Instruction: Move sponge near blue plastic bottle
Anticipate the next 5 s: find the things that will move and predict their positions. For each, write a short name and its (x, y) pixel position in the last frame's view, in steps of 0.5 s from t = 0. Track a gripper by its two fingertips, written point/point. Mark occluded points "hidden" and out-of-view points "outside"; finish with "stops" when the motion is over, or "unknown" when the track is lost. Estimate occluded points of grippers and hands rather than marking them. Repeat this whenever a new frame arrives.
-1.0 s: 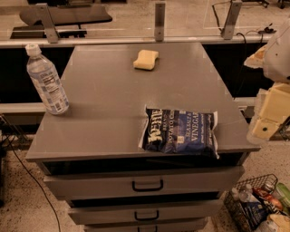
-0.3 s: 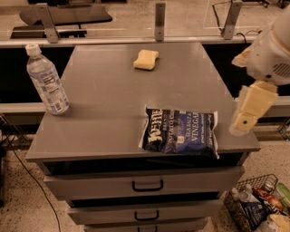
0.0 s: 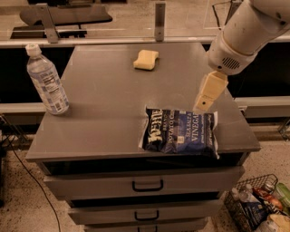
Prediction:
yellow sponge: (146, 60) (146, 60) (146, 60) (146, 60) (146, 60) (146, 60) (146, 60) (146, 60) (145, 60) (142, 62) (140, 61)
robot gripper: (198, 113)/(195, 109) (198, 114)/(195, 110) (186, 108)/(183, 104) (168, 95)/(166, 91) (149, 77)/(147, 73) (140, 71)/(139, 67) (135, 67)/(136, 62) (134, 65)/(136, 59) (136, 64)/(137, 59) (135, 65)/(135, 60) (134, 61)/(134, 57)

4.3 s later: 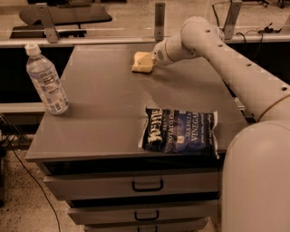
yellow sponge: (143, 63) (141, 61) (138, 60) (131, 60) (115, 62) (101, 65) (92, 72) (82, 80) (77, 86) (80, 93) (81, 96)
robot gripper: (135, 66)/(136, 61) (134, 62)/(135, 58) (133, 59)/(133, 55) (127, 56)/(127, 53) (111, 57)/(111, 54) (97, 60)/(97, 57) (88, 67)/(87, 64) (78, 74)/(78, 71) (72, 81)/(72, 77) (67, 85)/(67, 81) (65, 88)/(64, 84)

